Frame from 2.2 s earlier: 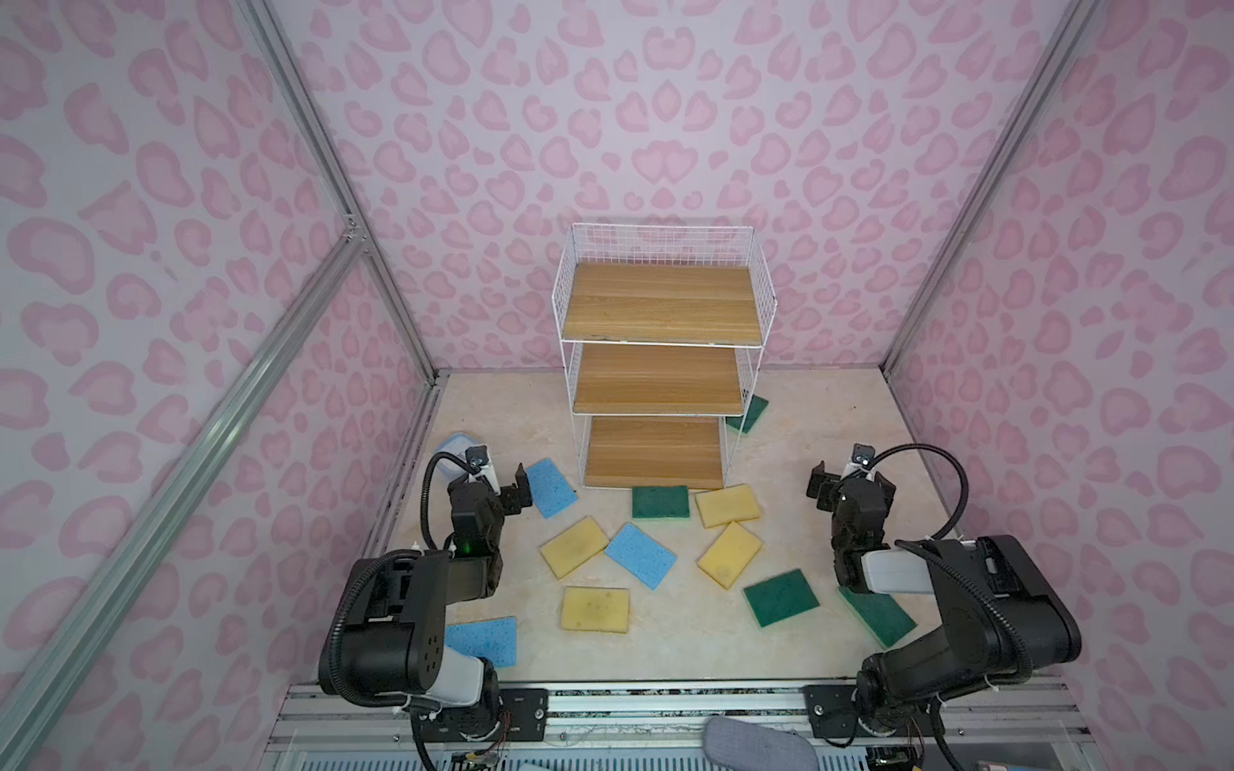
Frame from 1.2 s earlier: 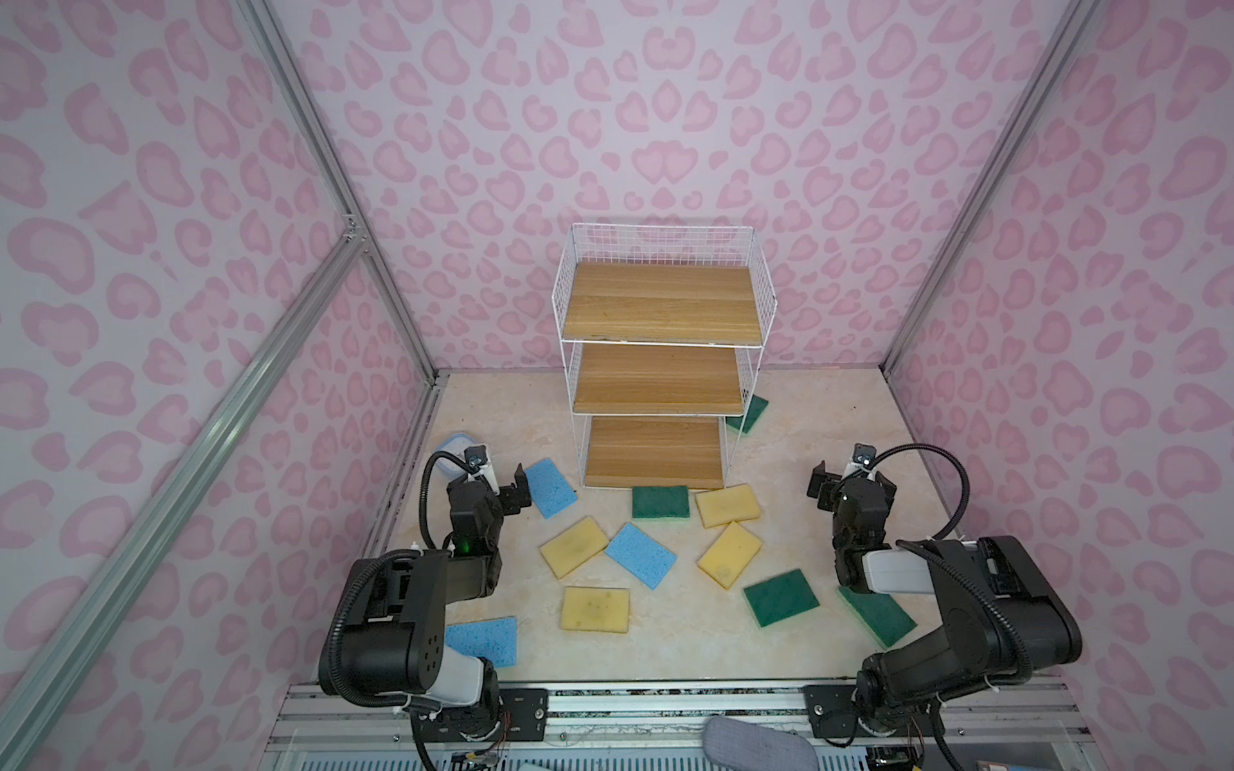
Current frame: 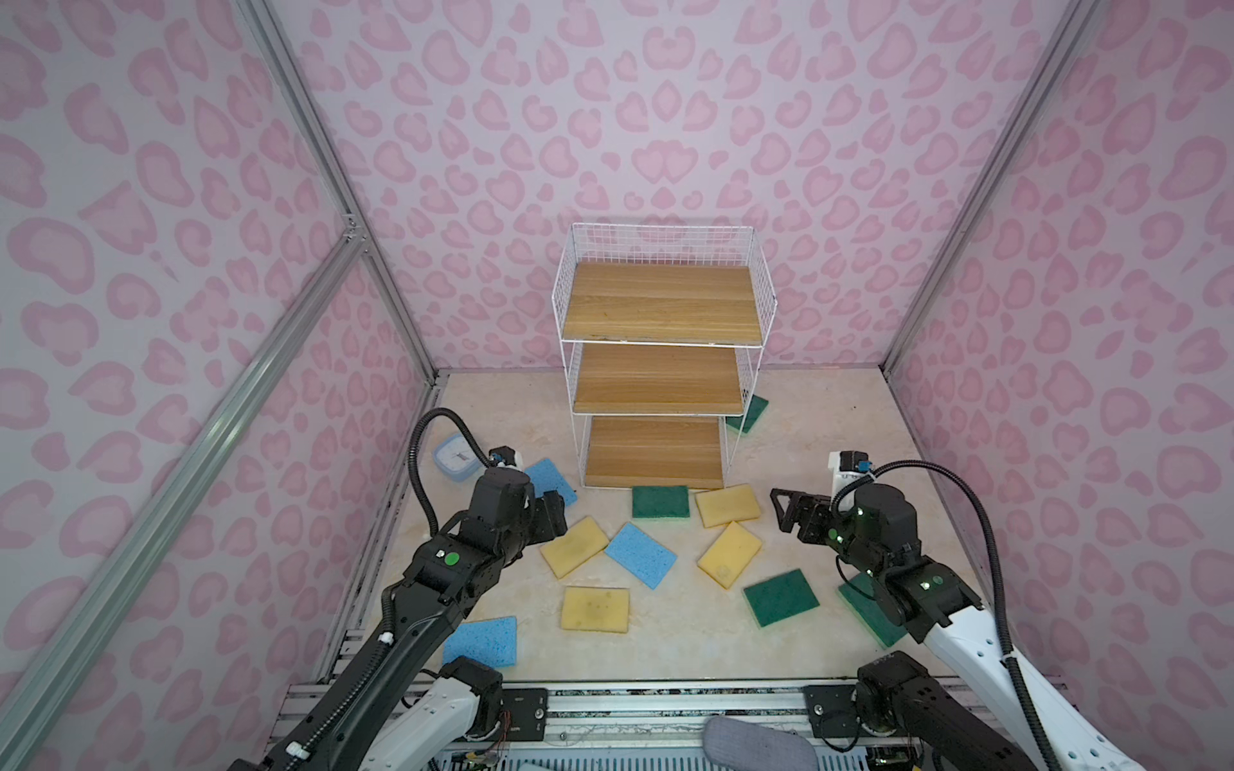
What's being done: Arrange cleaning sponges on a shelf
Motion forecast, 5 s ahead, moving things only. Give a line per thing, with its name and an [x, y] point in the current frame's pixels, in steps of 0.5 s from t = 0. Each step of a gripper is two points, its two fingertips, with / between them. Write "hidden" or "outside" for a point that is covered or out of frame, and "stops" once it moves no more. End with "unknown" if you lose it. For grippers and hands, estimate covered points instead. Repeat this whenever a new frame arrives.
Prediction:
yellow sponge: [573, 545] [573, 545] [573, 545] [575, 545] [584, 532] [617, 490] [632, 493] [642, 485] [646, 461] [649, 432] [651, 403]
robot's left gripper: [521, 508]/[562, 499] [530, 554]/[565, 541] [527, 561]/[555, 546] [544, 552]/[557, 544] [555, 530]/[556, 530] [585, 476]/[587, 476] [603, 477]/[604, 477] [616, 464]/[617, 464] [615, 468]/[616, 468] [609, 458]/[623, 458] [538, 435]/[593, 435]
robot's right gripper: [774, 492]/[814, 498] [734, 522]/[766, 524] [733, 518]/[764, 527] [737, 507]/[770, 520] [723, 510]/[758, 517] [707, 495]/[725, 494] [689, 487]/[702, 485] [677, 472]/[685, 472] [671, 467]/[676, 468] [675, 465]/[676, 465] [689, 408]/[689, 408]

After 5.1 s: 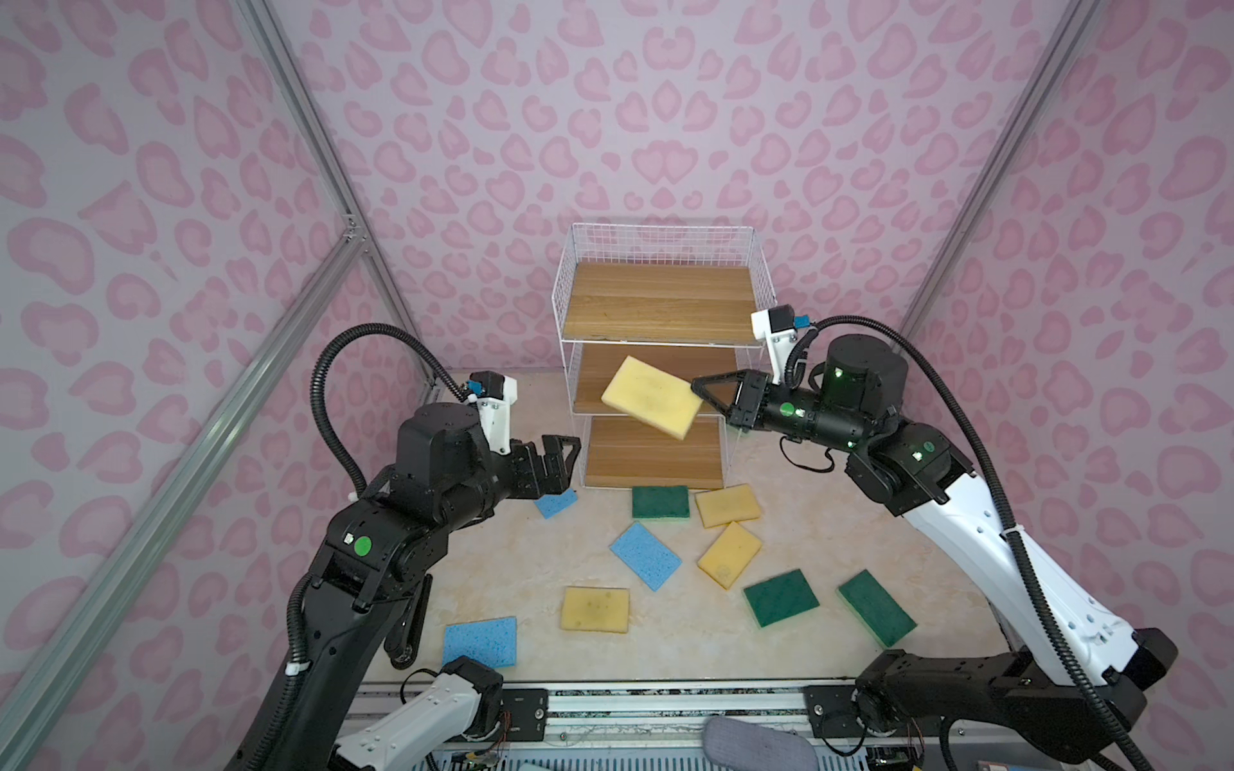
yellow sponge: [652, 397] [634, 311] [615, 286] [602, 294] stops
yellow sponge: [596, 609] [596, 609] [596, 609] [596, 609] [596, 609] [596, 609] [596, 609] [596, 609] [596, 609] [602, 589] [625, 529]
robot's left gripper: [527, 444]/[581, 443] [516, 466]/[570, 460] [523, 459]/[576, 456] [527, 460]/[579, 458] [523, 463]/[575, 459] [524, 466]/[575, 462] [546, 502]/[578, 499] [551, 569]/[575, 565] [554, 610]/[575, 605] [574, 604]/[576, 603] [609, 521]/[611, 521]
robot's right gripper: [692, 385]/[693, 385] [668, 295]/[669, 295] [650, 278]/[651, 279] [618, 291]/[630, 298] [601, 298]/[617, 306] [624, 270]/[651, 283] [617, 299]/[647, 302] [650, 425]/[675, 422] [681, 473]/[703, 472] [681, 473]/[704, 473] [672, 491]/[687, 488]

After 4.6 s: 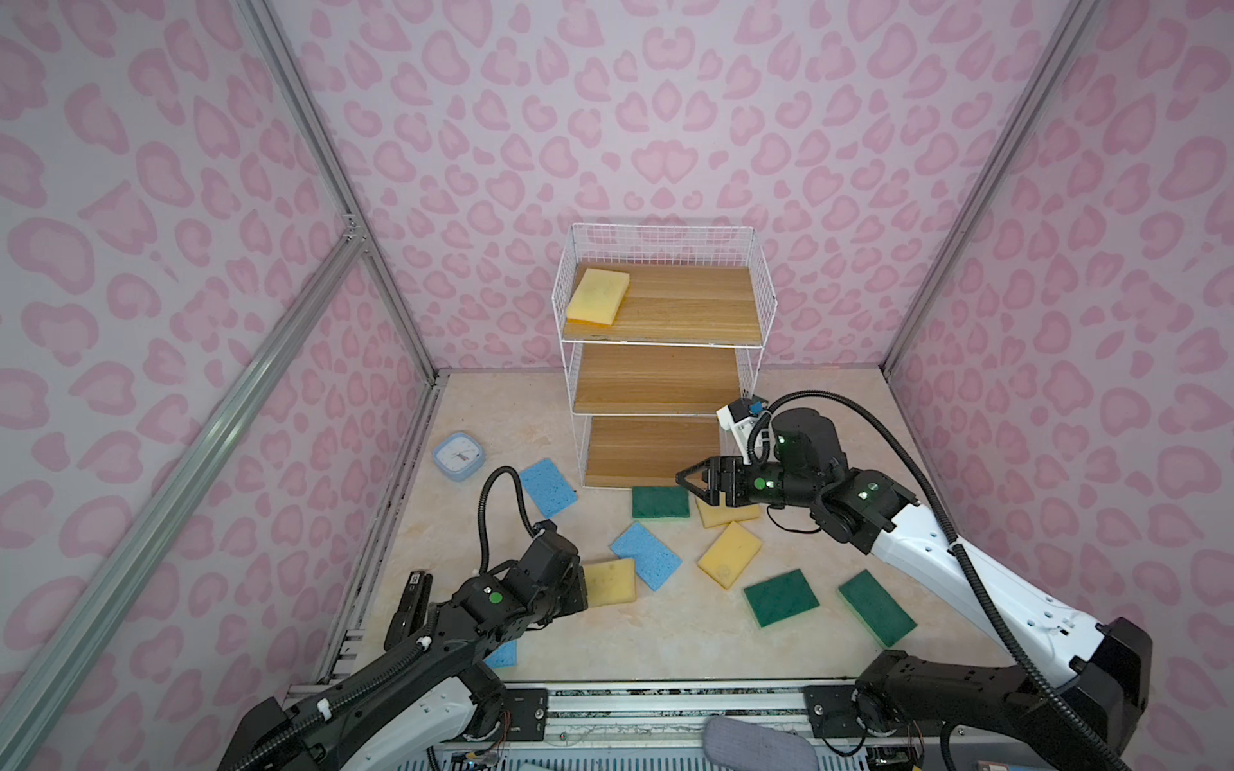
yellow sponge: [604, 584] [631, 515] [635, 493] [637, 495] [638, 493] [642, 486] [654, 409] [677, 306] [667, 268] [656, 291] [640, 295]
robot's left gripper: [579, 590]/[581, 589] [611, 507]/[612, 508] [607, 486]/[609, 486] [608, 491]/[610, 491] [608, 489]/[610, 489] [578, 479]/[623, 484] [540, 498]/[593, 501] [538, 510]/[590, 514] stops
robot's right gripper: [677, 478]/[701, 476] [670, 491]/[685, 488] [664, 489]/[677, 487] [661, 479]/[673, 479] [663, 480]/[666, 480] [670, 473]/[670, 473] [696, 408]/[697, 408] [712, 318]/[713, 318] [695, 279]/[696, 279] [682, 299]/[683, 300] [668, 304]/[668, 304]

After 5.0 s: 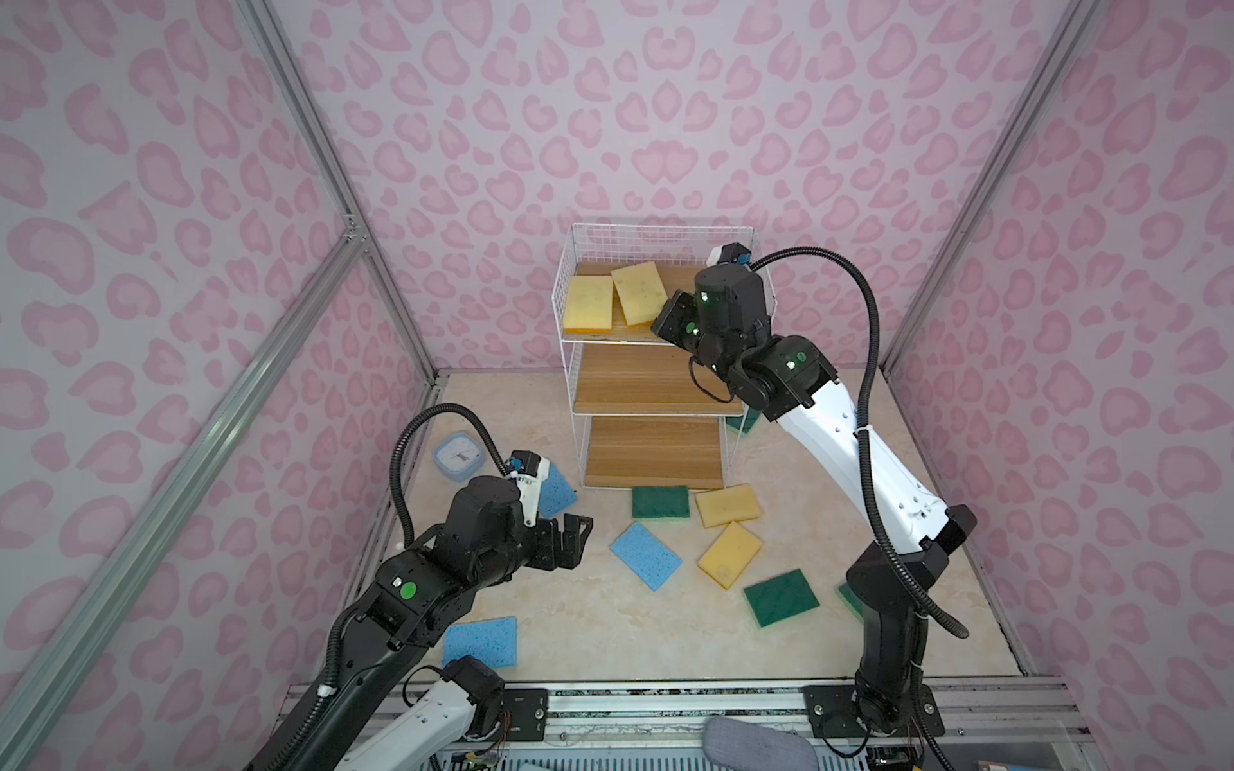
robot's left gripper: [541, 515]/[591, 523] [540, 515]/[592, 522] [540, 515]/[591, 522] [539, 516]/[590, 524] [540, 517]/[590, 524] [549, 524]/[596, 529] [607, 548]/[645, 553] [677, 544]/[710, 550] [694, 555]/[720, 559] [707, 560]/[712, 560] [708, 552]/[709, 552]
robot's right gripper: [668, 304]/[668, 304] [666, 309]/[667, 309] [682, 305]/[683, 306] [663, 315]/[665, 316] [642, 313]/[668, 326] [662, 317]/[697, 332] [740, 402]/[771, 412] [786, 469]/[810, 486] [778, 486]/[802, 501] stops

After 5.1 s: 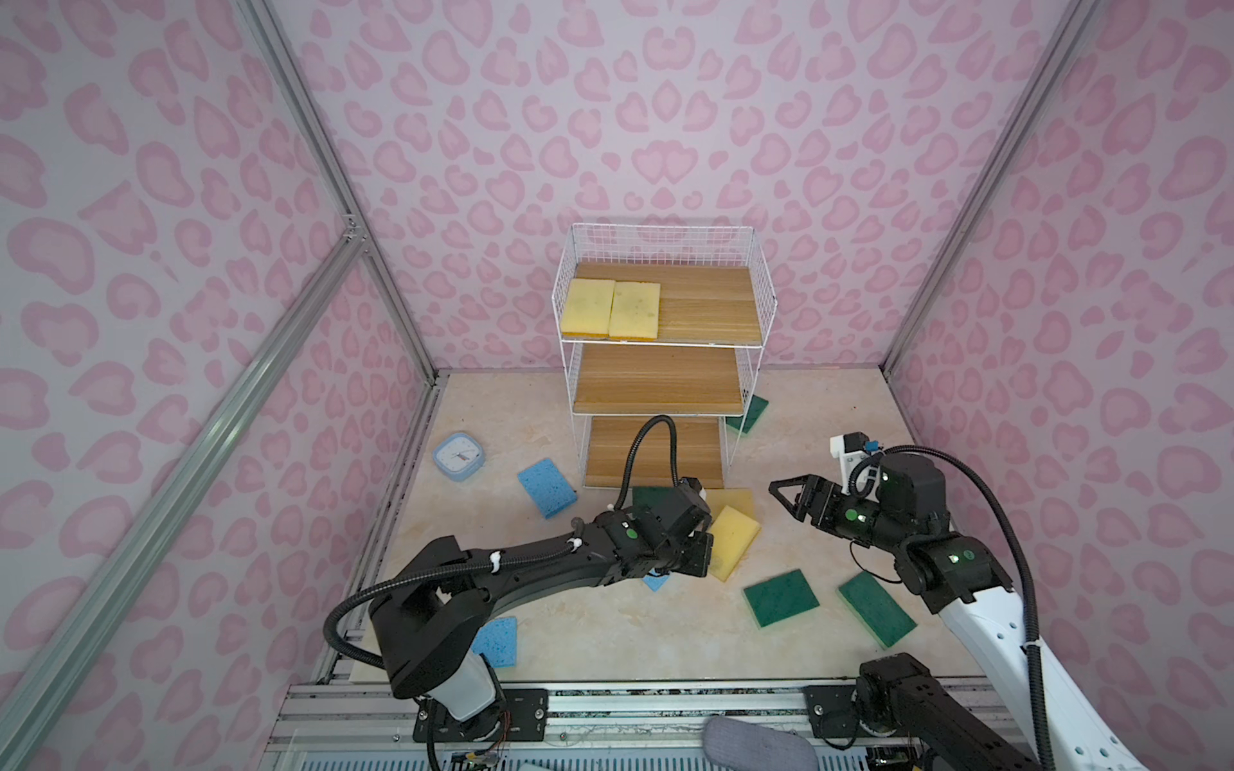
yellow sponge: [729, 544] [684, 551] [657, 537] [657, 531] [654, 525] [659, 509] [682, 435] [710, 331] [706, 279] [698, 288] [695, 297]
robot's left gripper: [704, 553]/[706, 553] [655, 560]/[656, 560] [626, 547]/[627, 548] [626, 536]/[627, 537] [626, 529]/[627, 530] [588, 504]/[635, 526] [567, 508]/[618, 527] [564, 515]/[614, 535] [563, 523]/[612, 542] stops
robot's right gripper: [771, 486]/[795, 497] [709, 512]/[731, 513] [672, 495]/[693, 498] [653, 486]/[666, 487] [652, 492]/[659, 492] [661, 478]/[662, 478] [707, 399]/[707, 399] [750, 304]/[750, 305] [743, 257]/[744, 257] [730, 267]/[734, 269] [722, 282]/[742, 290]

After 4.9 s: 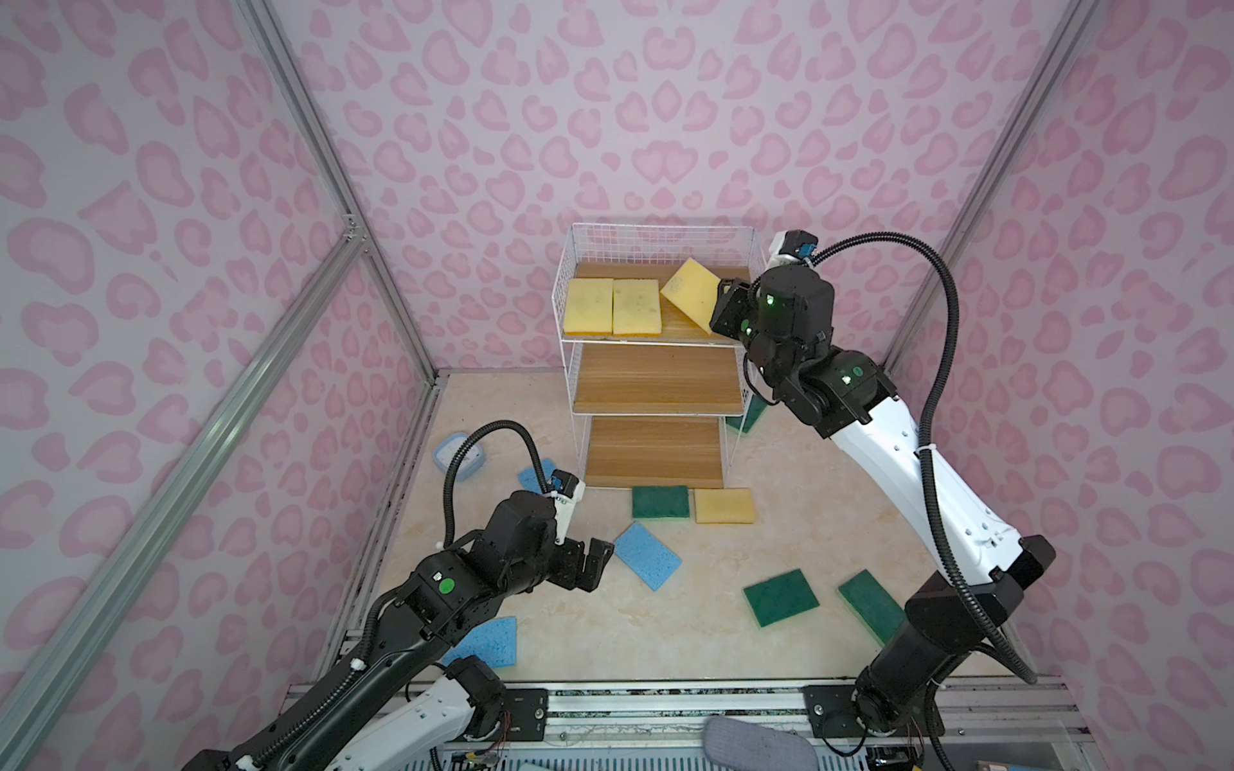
robot's left gripper: [564, 530]/[612, 548] [565, 530]/[613, 548] [564, 530]/[613, 548] [564, 530]/[612, 548] [564, 530]/[612, 547] [580, 533]/[619, 543] [641, 529]/[669, 534] [692, 508]/[716, 510] [697, 503]/[720, 503] [696, 512]/[720, 512] [702, 514]/[713, 514]
robot's right gripper: [722, 282]/[741, 290] [709, 292]/[726, 299] [688, 295]/[702, 300] [677, 297]/[689, 301] [670, 292]/[686, 298] [709, 277]/[734, 287] [807, 383]/[823, 394] [805, 455]/[820, 466] [803, 470]/[818, 482] stops

